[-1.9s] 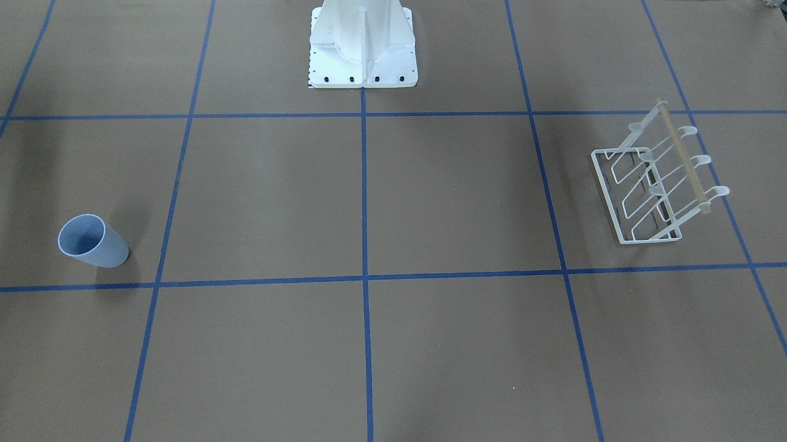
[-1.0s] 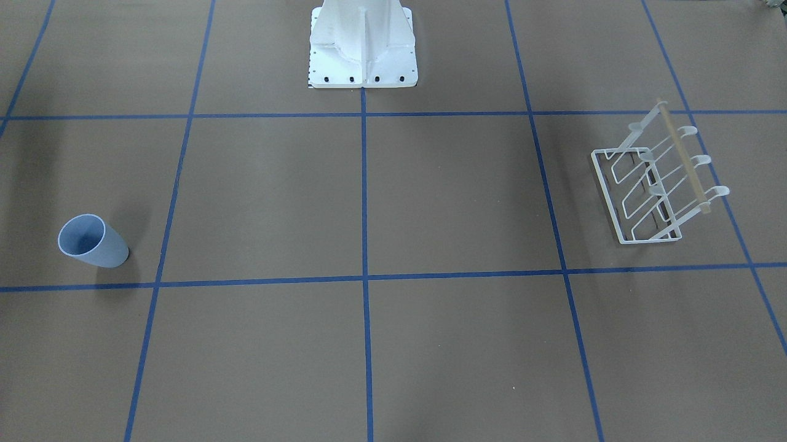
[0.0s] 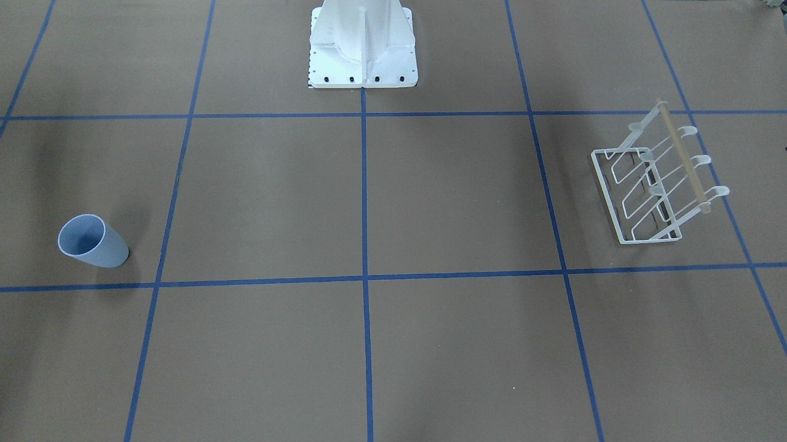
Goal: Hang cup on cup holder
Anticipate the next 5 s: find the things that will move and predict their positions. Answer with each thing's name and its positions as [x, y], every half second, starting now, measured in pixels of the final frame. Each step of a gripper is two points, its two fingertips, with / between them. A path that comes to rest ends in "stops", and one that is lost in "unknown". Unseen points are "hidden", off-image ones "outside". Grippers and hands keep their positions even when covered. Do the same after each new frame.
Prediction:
light blue cup: [93, 242] [93, 242] [93, 242] [93, 242] [94, 240] [98, 232] [118, 225] [142, 216] [189, 192] [235, 168] [278, 133]
robot's left gripper: outside outside outside outside outside outside outside/[772, 150] [786, 174]/[749, 164] [723, 186]/[693, 182] [636, 198]/[615, 195] [547, 187]/[535, 176]
robot's right gripper: outside [55, 208]/[6, 210] [79, 224]/[32, 227] [85, 228]/[41, 231] [79, 235]/[60, 236] [75, 229]/[73, 229] [95, 219]/[93, 219] [135, 209]/[133, 209] [170, 189]/[169, 189] [221, 163]/[219, 163] [267, 125]/[266, 125]

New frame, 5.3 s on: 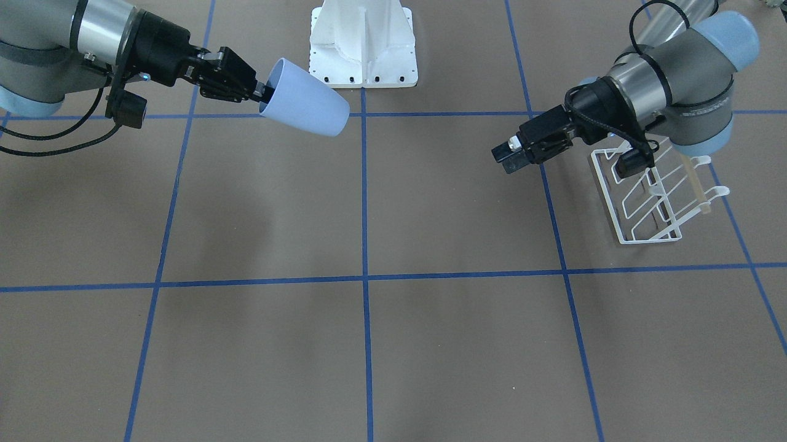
light blue cup: [304, 98] [324, 53] [340, 28] [352, 14] [361, 5] [366, 4] [369, 5] [368, 14] [395, 39] [426, 66] [483, 109]
robot's left gripper: [496, 160]/[486, 148] [454, 112]/[451, 93] [423, 69]/[429, 44] [409, 36]/[420, 6] [397, 20]/outside [389, 16]/outside [386, 12]/outside [385, 11]/outside [397, 24]/[408, 3] [446, 65]/[457, 40] [505, 108]/[502, 82]
robot's right gripper: [282, 95]/[281, 96] [300, 60]/[299, 61] [321, 28]/[321, 30] [331, 16]/[331, 18] [341, 9]/[341, 10] [346, 7]/[346, 8] [348, 7]/[348, 9] outside/[340, 22] [312, 5]/[312, 45] [241, 60]/[239, 100] [146, 158]/[133, 193]

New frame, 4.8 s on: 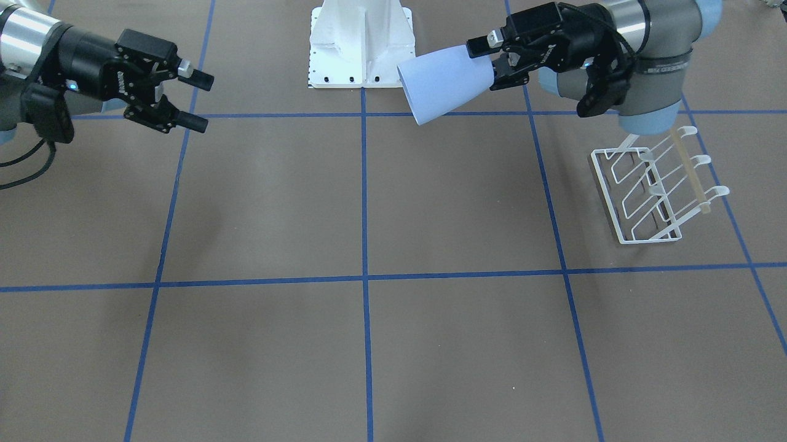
light blue cup: [445, 82] [541, 149] [630, 208] [646, 183] [662, 158] [666, 160] [668, 167] [670, 173] [671, 182] [669, 189] [663, 193]
robot's left gripper: [475, 89]/[478, 61] [567, 146]/[559, 125] [648, 190]/[628, 179] [681, 159]/[647, 156] [690, 135]/[652, 134] [694, 141]/[656, 141] [694, 148]/[658, 147] [698, 157]/[662, 157] [700, 163]/[664, 163] [698, 171]/[663, 171] [691, 177]/[658, 177]
robot's right gripper: [187, 114]/[180, 152] [84, 207]/[59, 238] [1, 243]/outside outside outside outside outside outside outside stops

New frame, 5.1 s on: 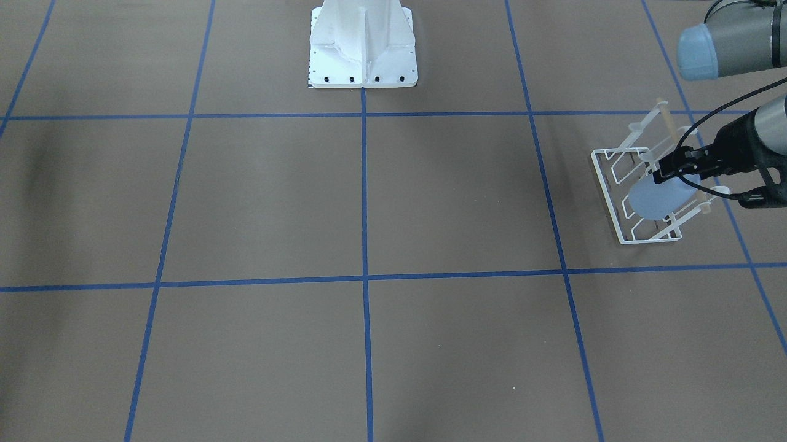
light blue cup: [662, 194] [657, 194] [653, 194] [647, 196] [641, 200] [635, 204] stops
robot's left gripper: [690, 177]/[658, 177] [683, 177]/[651, 177] [678, 179]/[646, 178] [683, 177]/[644, 175] [691, 170]/[646, 164] [782, 162]/[728, 152] outside/[767, 154] outside/[781, 157] outside outside outside/[785, 176]

